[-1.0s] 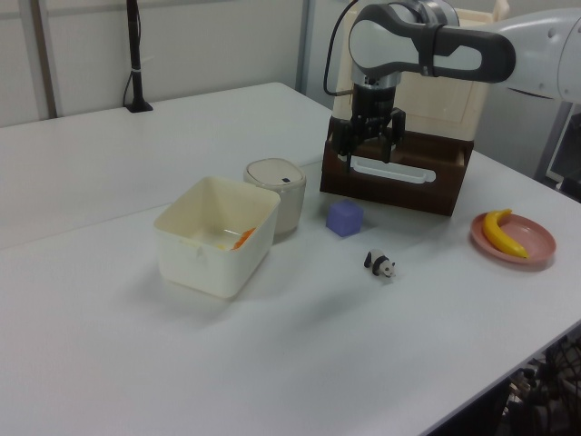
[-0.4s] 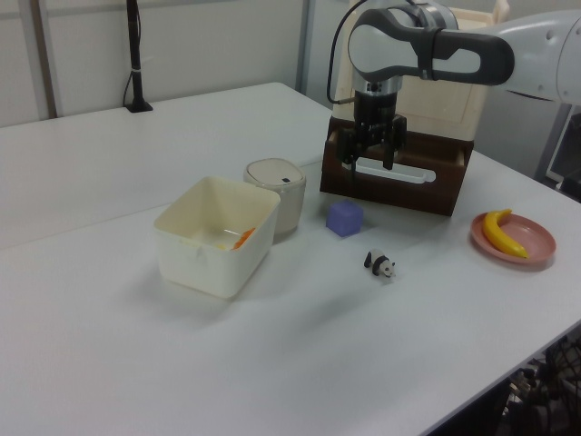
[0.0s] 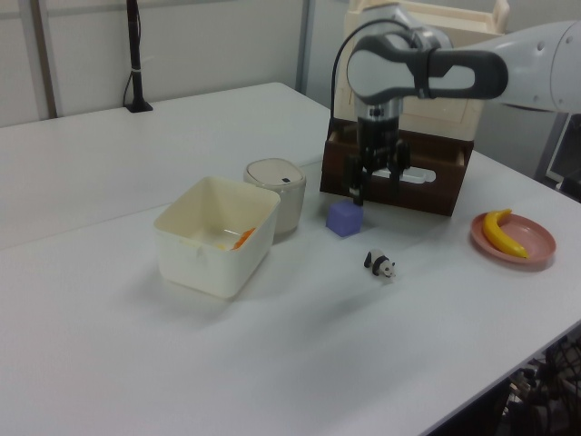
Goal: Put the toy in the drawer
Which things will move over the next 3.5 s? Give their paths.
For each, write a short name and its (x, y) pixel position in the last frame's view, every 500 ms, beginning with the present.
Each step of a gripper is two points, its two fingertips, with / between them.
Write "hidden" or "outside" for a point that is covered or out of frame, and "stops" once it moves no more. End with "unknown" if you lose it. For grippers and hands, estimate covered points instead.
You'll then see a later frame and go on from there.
panda toy: (380, 263) (380, 263) (380, 263) (378, 234) (389, 165) (399, 148) (399, 157) (390, 161)
gripper: (392, 193)/(359, 205) (394, 227)/(364, 242) (394, 254)/(370, 270) (385, 244)/(375, 252) (389, 155)/(376, 158) (408, 142)/(394, 143) (407, 159)/(391, 160) (407, 153)/(381, 155)

